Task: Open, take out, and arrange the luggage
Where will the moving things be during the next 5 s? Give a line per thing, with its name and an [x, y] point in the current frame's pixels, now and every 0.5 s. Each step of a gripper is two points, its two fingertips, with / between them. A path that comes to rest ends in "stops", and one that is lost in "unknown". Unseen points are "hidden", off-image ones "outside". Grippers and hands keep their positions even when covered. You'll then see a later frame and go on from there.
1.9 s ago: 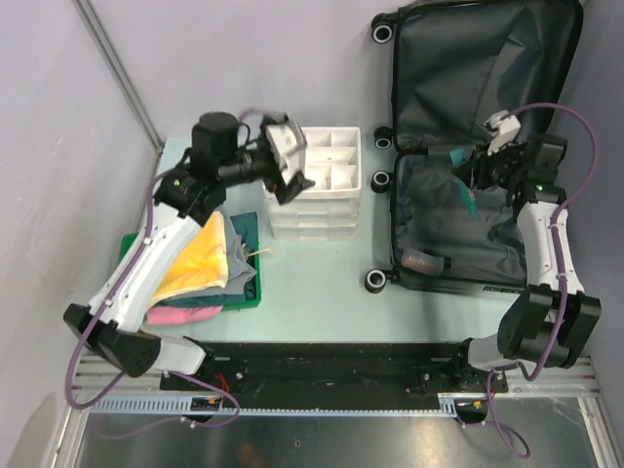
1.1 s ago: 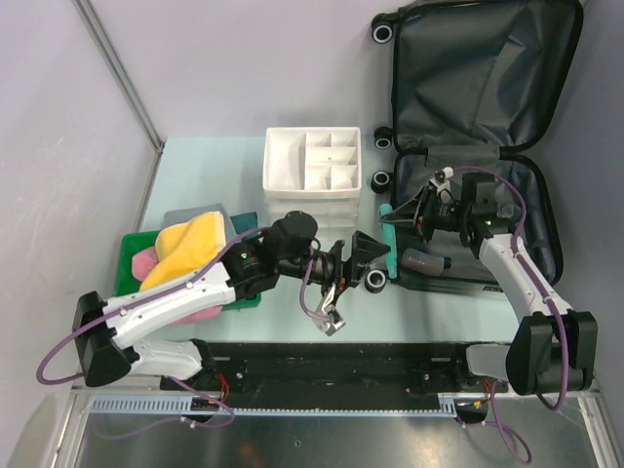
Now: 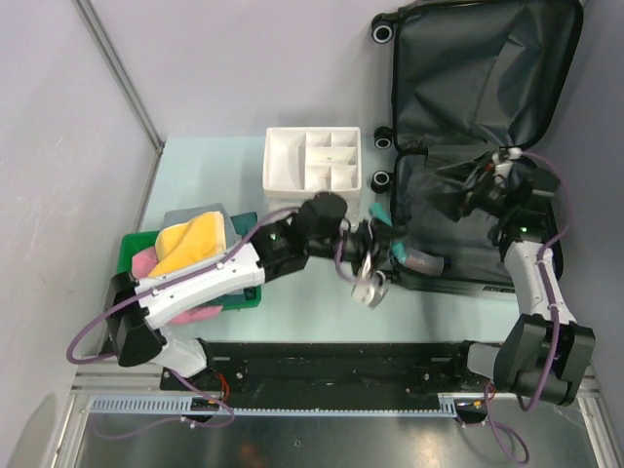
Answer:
teal spray bottle: [388, 234] [350, 105] [331, 96] [316, 109] [319, 122] stops
translucent pink bottle: [422, 261] [422, 261] [422, 261] [422, 261] [422, 261] [422, 261] [424, 262] [419, 249] [402, 217] [380, 210] [372, 209]
robot's left gripper: [405, 236]/[399, 247] [346, 45]/[358, 54] [336, 77]/[347, 83] [317, 92]/[328, 97] [308, 98]/[338, 112] [273, 81]/[309, 103] [274, 116]/[307, 137] [278, 124]/[310, 144] [313, 162]/[334, 180] [348, 196]/[365, 210] [358, 202]/[375, 211]
robot's right gripper: [429, 172]/[425, 195] [465, 164]/[470, 180] [463, 181]/[488, 182] [458, 191]/[482, 187] [439, 208]/[467, 201] [424, 238]/[445, 222] [414, 270]/[426, 254] [429, 261]/[437, 252] [404, 226]/[413, 210] [371, 222]/[379, 207] [361, 224]/[369, 208]

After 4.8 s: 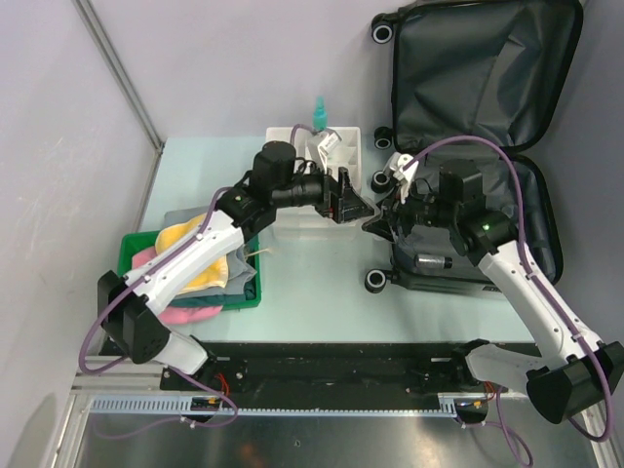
translucent pink bottle: [373, 210] [371, 208] [308, 147] [286, 140] [290, 143] [294, 146] stops
small clear bottle with black cap: [434, 261] [434, 261] [434, 261] [434, 261] [434, 261] [434, 261] [434, 261] [438, 261] [450, 259] [456, 262] [459, 268]
robot's left gripper: [356, 200]/[374, 211] [360, 201]/[370, 207] [296, 134]/[311, 142] [276, 125]/[292, 132] [281, 130]/[297, 137] [276, 129]/[305, 142] [267, 105]/[299, 120] [262, 107]/[295, 124] [260, 112]/[293, 127] [262, 119]/[294, 134] [262, 122]/[294, 136]
robot's right gripper: [363, 225]/[371, 210] [360, 222]/[372, 204] [397, 200]/[419, 183] [419, 204]/[445, 194] [433, 214]/[460, 207] [436, 223]/[463, 217] [441, 259]/[461, 248] [437, 269]/[448, 262] [457, 223]/[461, 222] [464, 242]/[483, 235] [436, 268]/[446, 265]

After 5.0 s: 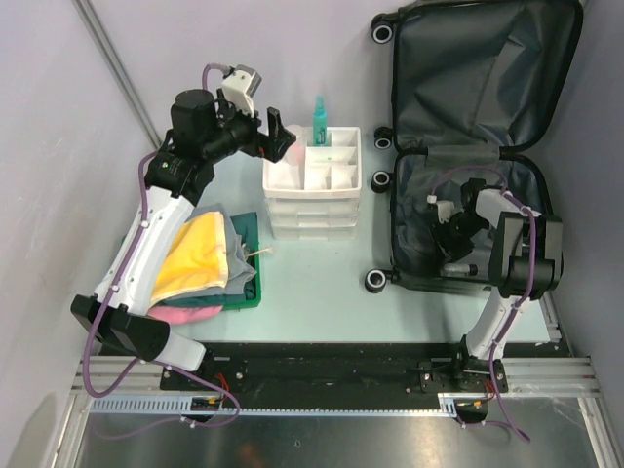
robot's left gripper: [262, 122]/[294, 136] [261, 123]/[293, 136] [265, 147]/[292, 166] [278, 204]/[294, 232] [294, 217]/[306, 247] [291, 215]/[304, 244] [287, 211]/[301, 238] [289, 208]/[303, 234] [289, 207]/[303, 234] [296, 193]/[309, 225] [295, 187]/[309, 220]
robot's right gripper: [436, 266]/[445, 264] [443, 205]/[448, 204] [447, 228]/[468, 223] [450, 254]/[469, 240] [452, 260]/[457, 243] [437, 270]/[436, 256] [434, 267]/[434, 266] [448, 246]/[450, 239] [456, 265]/[457, 250] [458, 265]/[459, 250] [461, 279]/[460, 264]

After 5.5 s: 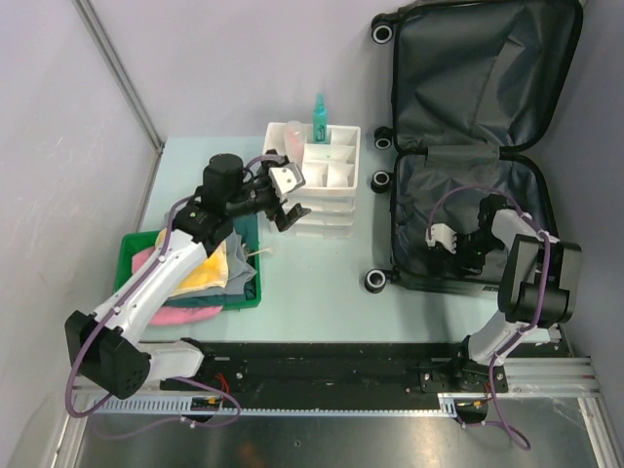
small clear bottle with black cap: [464, 264] [455, 178] [420, 165] [406, 187] [398, 201] [396, 206] [394, 207] [355, 103] [351, 115] [351, 122] [346, 132]
robot's left gripper: [295, 175]/[310, 209] [312, 145]/[328, 183] [375, 159]/[372, 195] [405, 203]/[395, 224] [406, 212]/[397, 227] [408, 216]/[401, 228] [408, 214]/[403, 226] [364, 81]/[374, 92] [355, 99]/[365, 107] [354, 105]/[364, 111] [347, 117]/[357, 124]
robot's right gripper: [459, 273]/[459, 263] [449, 200]/[457, 193] [408, 166]/[412, 172] [390, 189]/[392, 198] [390, 198]/[392, 208] [385, 204]/[388, 214] [396, 179]/[401, 206] [471, 128]/[479, 150] [470, 132]/[480, 152] [466, 152]/[483, 166] [468, 186]/[493, 190]

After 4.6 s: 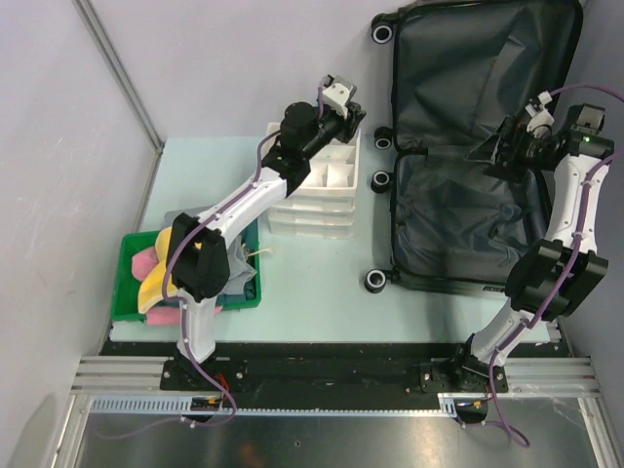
teal spray bottle: [320, 121] hidden hidden hidden [320, 116] [320, 116] [321, 116] [323, 117] [259, 106] [213, 102] [210, 102]
small clear bottle with black cap: [351, 124] [344, 135] [344, 135] [344, 135] [344, 135] [344, 135] [345, 135] [347, 136] [279, 113] [231, 105] [228, 105]
white drawer organizer: [311, 178] [311, 178] [311, 178] [311, 178] [311, 178] [311, 178] [312, 178] [314, 176] [249, 157] [205, 152] [203, 152]
robot's left gripper: [353, 105]/[363, 111] [346, 120]/[355, 126] [340, 120]/[355, 130] [329, 104]/[357, 127] [283, 112]/[313, 137] [290, 161]/[304, 190] [298, 163]/[313, 172] [304, 168]/[304, 168] [246, 145]/[246, 145] [192, 144]/[192, 144] [170, 112]/[201, 117]
robot's right gripper: [466, 159]/[484, 171] [467, 200]/[493, 203] [476, 277]/[505, 276] [479, 269]/[510, 266] [469, 231]/[500, 227] [442, 226]/[470, 216] [444, 222]/[473, 214] [445, 220]/[475, 213] [445, 215]/[475, 209] [445, 212]/[474, 206] [445, 210]/[474, 204]

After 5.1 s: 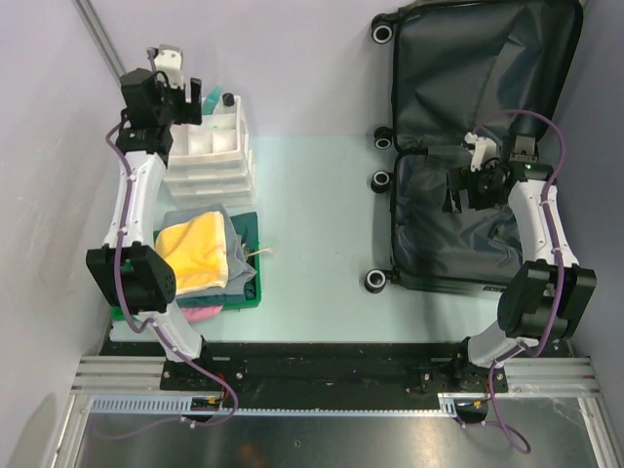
teal spray bottle: [210, 102] hidden [210, 102] [210, 102] [210, 102] [210, 102] [202, 96] [199, 95] [196, 94] stops
robot's left gripper: [165, 97]/[199, 102] [201, 84]/[235, 95] [196, 71]/[225, 78] [175, 55]/[208, 62] [199, 65]/[229, 84] [203, 72]/[230, 92] [191, 56]/[214, 69] [181, 54]/[205, 66] [170, 55]/[197, 65] [169, 61]/[202, 73] [154, 72]/[191, 78]
robot's right gripper: [445, 209]/[474, 203] [444, 208]/[472, 203] [444, 207]/[472, 202] [443, 207]/[472, 202] [444, 207]/[472, 202] [444, 208]/[472, 203] [441, 207]/[470, 202] [441, 207]/[469, 202] [440, 206]/[468, 201] [440, 203]/[468, 197] [438, 198]/[466, 194]

